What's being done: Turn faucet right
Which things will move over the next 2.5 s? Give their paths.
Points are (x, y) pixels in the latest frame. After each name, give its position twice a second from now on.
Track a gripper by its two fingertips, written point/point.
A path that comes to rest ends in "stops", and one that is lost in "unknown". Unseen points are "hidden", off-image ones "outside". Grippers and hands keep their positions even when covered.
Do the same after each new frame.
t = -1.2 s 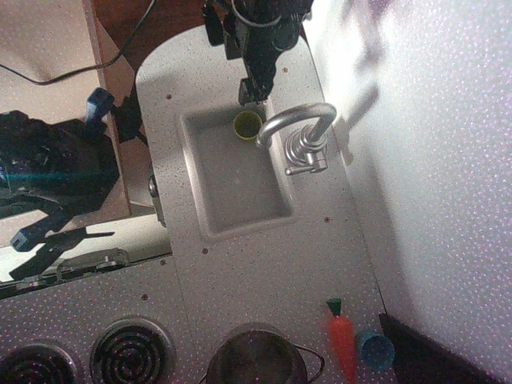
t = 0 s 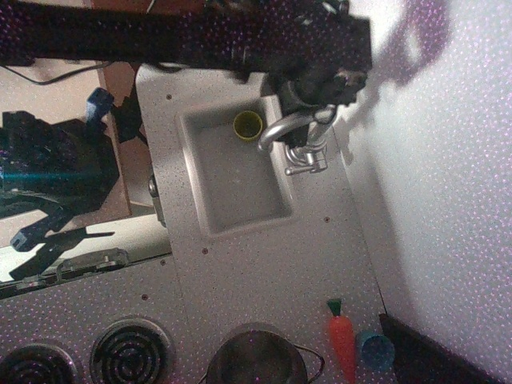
black robot gripper: (291, 147)/(302, 146) (278, 136)/(288, 134) (234, 114)/(244, 111) (220, 115)/(230, 110) (254, 131)/(261, 124) (288, 147)/(291, 139)

